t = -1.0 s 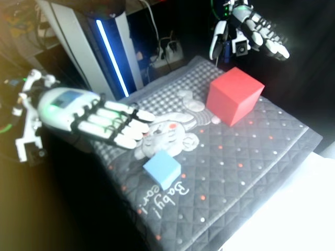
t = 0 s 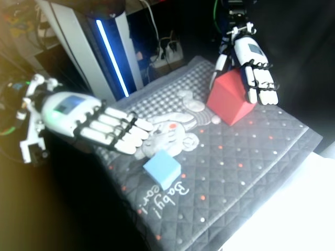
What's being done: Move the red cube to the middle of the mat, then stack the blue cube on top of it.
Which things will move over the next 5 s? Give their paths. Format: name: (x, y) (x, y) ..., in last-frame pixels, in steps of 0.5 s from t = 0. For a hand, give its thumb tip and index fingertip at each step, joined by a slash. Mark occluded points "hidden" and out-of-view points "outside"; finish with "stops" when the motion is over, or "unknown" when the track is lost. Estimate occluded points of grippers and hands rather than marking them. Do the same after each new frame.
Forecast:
red cube: (234, 96) (220, 96) (200, 105) (191, 113) stops
light blue cube: (163, 169) (163, 169) (163, 169) (163, 169) (163, 169) hidden (148, 156) (164, 111) (181, 91) (194, 92) (199, 92)
left robot hand: (114, 127)/(152, 128) (114, 128)/(152, 129) (114, 129)/(152, 130) (114, 135)/(151, 135) (122, 149)/(160, 151) (146, 159)/(188, 168) (139, 149)/(172, 152) (150, 105)/(178, 96) (167, 89)/(196, 78) (177, 91)/(216, 80) (167, 88)/(218, 74)
right robot hand: (211, 88)/(253, 102) (200, 78)/(229, 99) (182, 81)/(198, 111) (173, 86)/(202, 115) (186, 73)/(228, 90) (212, 63)/(264, 66) (220, 62)/(272, 58) (223, 61)/(276, 56) (230, 63)/(282, 58) (233, 65)/(285, 60) (234, 64)/(284, 58)

